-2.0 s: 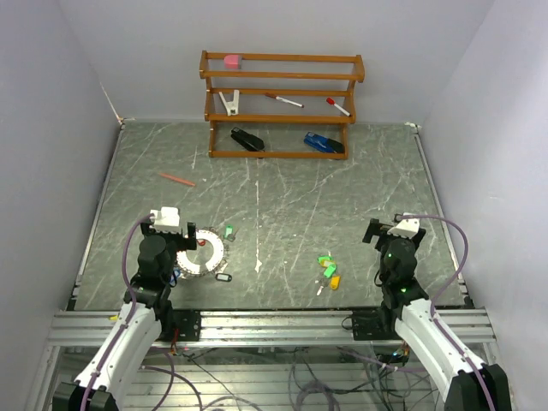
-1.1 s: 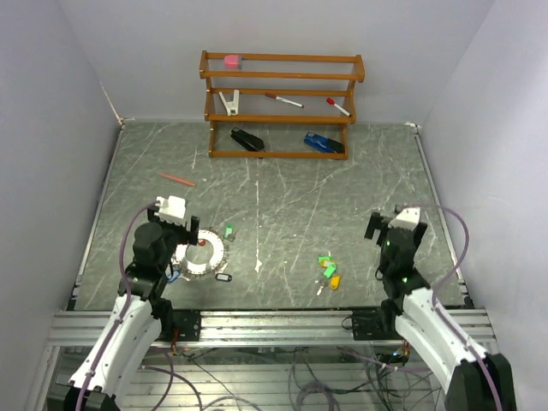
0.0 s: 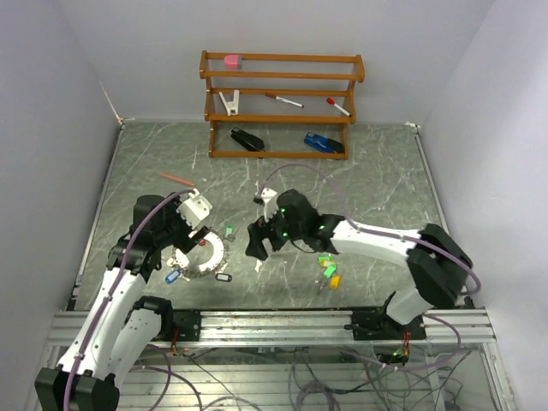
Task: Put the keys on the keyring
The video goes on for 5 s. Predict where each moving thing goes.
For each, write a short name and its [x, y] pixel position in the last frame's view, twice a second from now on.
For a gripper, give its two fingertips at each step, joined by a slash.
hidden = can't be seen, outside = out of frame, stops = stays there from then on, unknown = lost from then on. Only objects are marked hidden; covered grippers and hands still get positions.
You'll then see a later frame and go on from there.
metal disc keyring with tagged keys: [200, 252] [200, 252] [200, 252] [200, 252] [204, 251] [214, 243] [231, 234] [227, 234] [228, 237] [234, 240] [237, 243]
robot's left gripper: [177, 212]/[196, 232] [159, 210]/[183, 226] [158, 210]/[182, 225] [158, 210]/[182, 225] [162, 212]/[185, 227] [200, 200]/[215, 213] [210, 198]/[225, 215] [220, 203]/[230, 223] [227, 210]/[231, 232] [229, 215]/[230, 238] [231, 216]/[231, 237]
robot's right gripper: [247, 251]/[262, 235] [223, 245]/[229, 239] [223, 254]/[227, 250] [224, 257]/[228, 253] [225, 256]/[226, 256] [230, 233]/[231, 232] [233, 218]/[233, 218] [232, 217]/[233, 217] [234, 222]/[234, 222] [238, 229]/[238, 228] [237, 228]/[237, 228]

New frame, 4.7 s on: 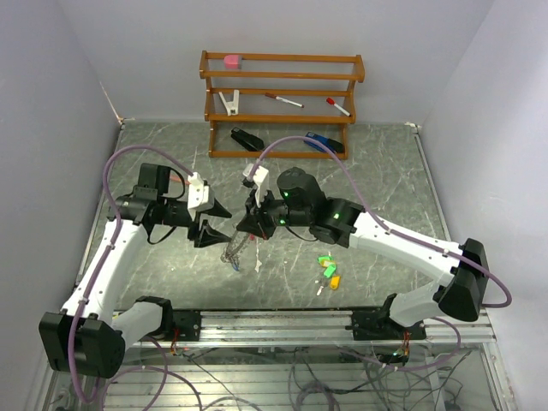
robot's left gripper: [230, 216]/[231, 238] [232, 215]/[232, 234] [233, 218]/[232, 232] [236, 223]/[233, 234] [235, 224]/[233, 234] [234, 229]/[234, 229] [234, 229]/[234, 229] [234, 228]/[234, 228] [233, 226]/[233, 226] [232, 225]/[232, 225] [233, 230]/[233, 230]
robot's right gripper: [237, 228]/[237, 227] [236, 228]/[237, 228] [236, 227]/[236, 227] [236, 227]/[236, 226] [235, 227]/[235, 226] [233, 228]/[233, 227] [235, 228]/[236, 227] [237, 228]/[237, 227] [239, 227]/[240, 226] [246, 226]/[264, 198] [269, 215]/[293, 193]

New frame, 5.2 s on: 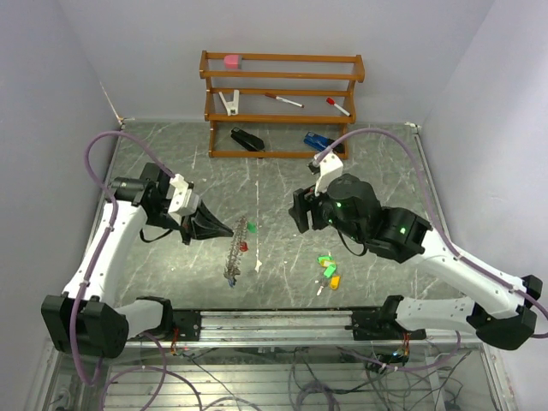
metal disc keyring with tagged keys: [236, 247] [230, 251] [220, 243] stops
robot's left gripper: [233, 232]/[233, 232] [227, 235]/[227, 235] [216, 227]/[216, 227] stops
robot's right gripper: [290, 209]/[311, 198] [325, 236]/[341, 233] [325, 259]/[336, 257] [336, 268]/[345, 268] [339, 267]/[348, 268] [338, 271]/[345, 271] [340, 272]/[342, 272] [340, 271]/[342, 272] [337, 276]/[344, 277] [337, 274]/[342, 275] [339, 274]/[340, 274]

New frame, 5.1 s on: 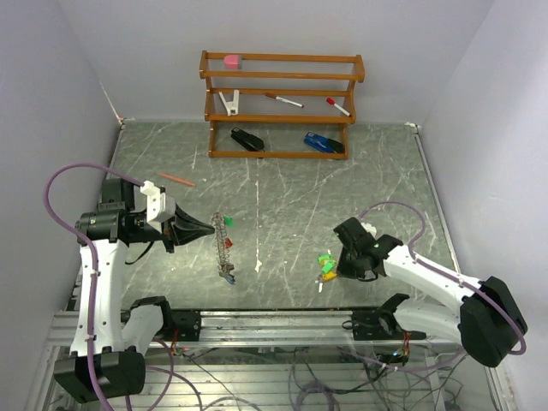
metal disc keyring with tagged keys: [221, 243] [217, 240] [212, 237] [195, 206] [167, 176] [144, 190] [163, 198] [183, 210] [186, 217] [193, 222] [199, 216]
key with yellow tag: [331, 275] [333, 256] [320, 226] [284, 225] [275, 211] [275, 205] [278, 205] [276, 212] stops
robot's left gripper: [213, 228]/[213, 228] [213, 228]/[213, 228] [207, 221]/[207, 221] [185, 185]/[185, 185] [153, 154]/[153, 154] [138, 163]/[138, 163] [145, 178]/[145, 178] [163, 190]/[163, 190] [175, 201]/[175, 201] [189, 207]/[189, 207] [187, 200]/[187, 200]
robot's right gripper: [339, 273]/[340, 273] [339, 251]/[339, 251] [326, 219]/[327, 219] [286, 215]/[287, 215] [277, 202]/[278, 201] [278, 194]/[279, 194] [279, 198]/[280, 198] [279, 204]/[280, 203] stops

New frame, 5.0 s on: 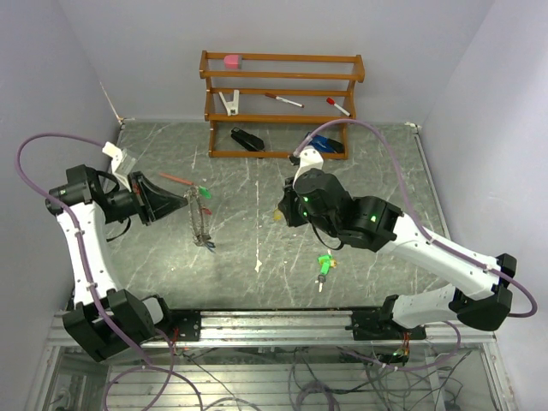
metal disc keyring with tagged keys: [198, 216] [223, 235] [236, 222] [250, 230] [249, 229] [248, 230] [248, 231] [248, 228] stops
key with yellow tag: [277, 212] [279, 212] [293, 210] [284, 217] [268, 222] [260, 226] [256, 221] [253, 218] stops
robot's left gripper: [187, 200]/[187, 200] [216, 215]/[216, 215] [236, 208]/[236, 208] [246, 217]/[246, 217] [245, 215]/[245, 215] stops
robot's right gripper: [279, 205]/[280, 205] [282, 204]/[283, 203] [296, 201]/[297, 201] [286, 210]/[287, 209] [268, 213]/[269, 213] [257, 216]/[258, 215] [251, 212]/[252, 212] [252, 209]/[253, 209] stops

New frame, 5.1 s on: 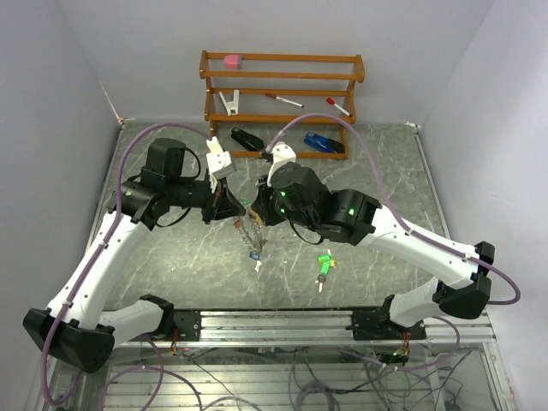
metal disc keyring with tagged keys: [249, 226] [249, 230] [250, 233] [249, 231] [254, 230] [257, 231] [259, 233] [260, 239] [257, 245] [252, 245] [255, 241]
key with yellow tag: [255, 216] [256, 217] [258, 220] [257, 224] [262, 225] [266, 225] [266, 224] [266, 230] [264, 237] stops
robot's left gripper: [245, 212]/[245, 212] [245, 212]/[245, 212] [245, 214]/[245, 214] [247, 215]/[247, 215] [253, 212]/[253, 212] [257, 212]/[257, 212] [258, 216]/[258, 216] [256, 222]/[256, 222] stops
robot's right gripper: [253, 206]/[253, 206] [254, 208]/[255, 208] [258, 211]/[259, 211] [258, 215]/[259, 215] [263, 214]/[264, 214] [273, 208]/[281, 204] [258, 210]/[262, 206] [262, 217]/[266, 214] [257, 221]/[260, 218] [261, 222]/[264, 219] [261, 224]/[264, 221]

